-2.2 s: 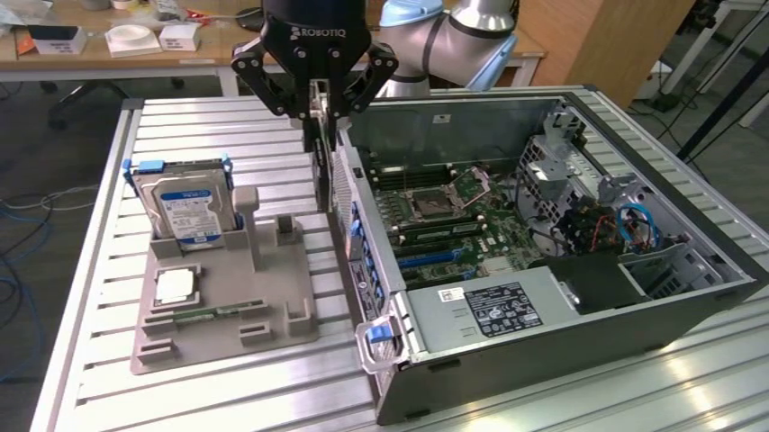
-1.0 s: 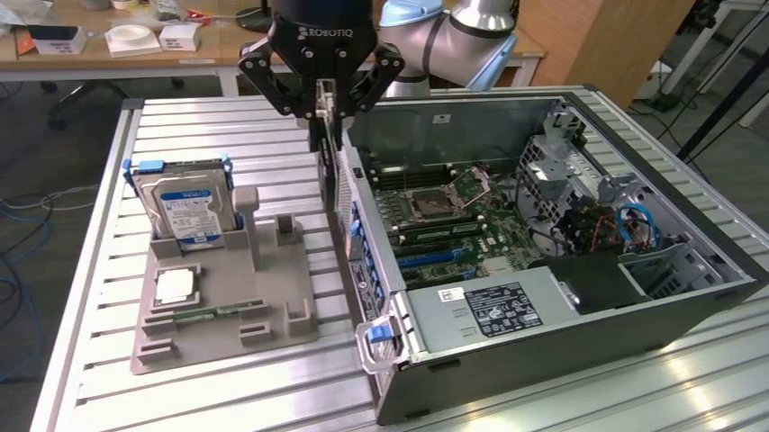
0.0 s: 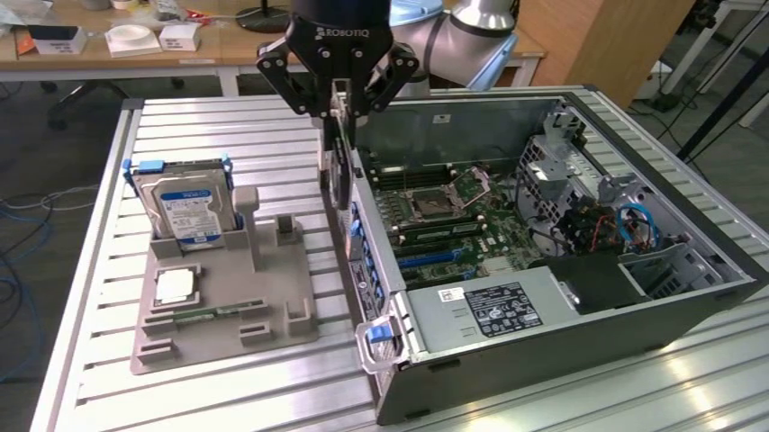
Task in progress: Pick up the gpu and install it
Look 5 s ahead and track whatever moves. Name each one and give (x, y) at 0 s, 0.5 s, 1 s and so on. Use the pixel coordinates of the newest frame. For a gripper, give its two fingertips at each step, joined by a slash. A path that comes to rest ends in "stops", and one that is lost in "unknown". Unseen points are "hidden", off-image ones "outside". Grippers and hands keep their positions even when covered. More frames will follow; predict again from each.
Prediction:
graphics card: (341, 146) (351, 145) (361, 145) (371, 144) (380, 143) (389, 142) (401, 141) (413, 140) (425, 139) (438, 138) (450, 137)
gripper: (345, 146)/(329, 147) (354, 146)/(338, 146) (363, 145)/(346, 146) (373, 144)/(357, 145) (381, 144)/(365, 144) (389, 143)/(373, 143) (399, 142)/(383, 143) (410, 141)/(395, 142) (424, 140)/(409, 140) (438, 139)/(423, 139) (450, 137)/(435, 138)

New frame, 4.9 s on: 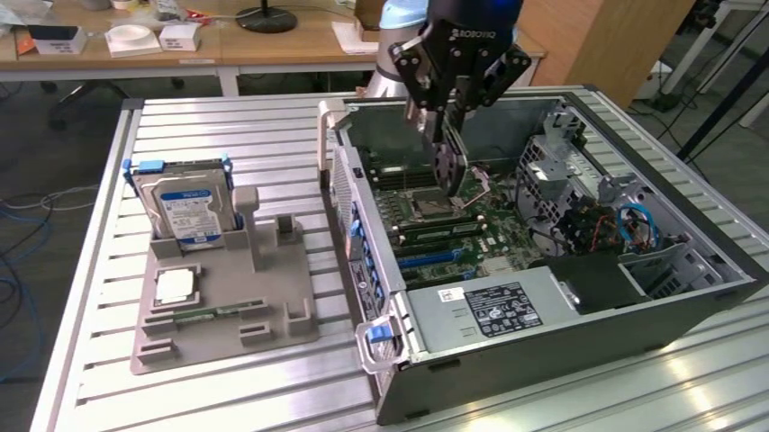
graphics card: (448, 137) (458, 136) (468, 136) (478, 135) (489, 133) (498, 132) (505, 132) stops
gripper: (447, 138)/(433, 138) (458, 137)/(444, 137) (469, 136)/(455, 136) (480, 135)/(466, 135) (490, 134)/(477, 135) (500, 133)/(487, 134) (510, 132)/(496, 133) stops

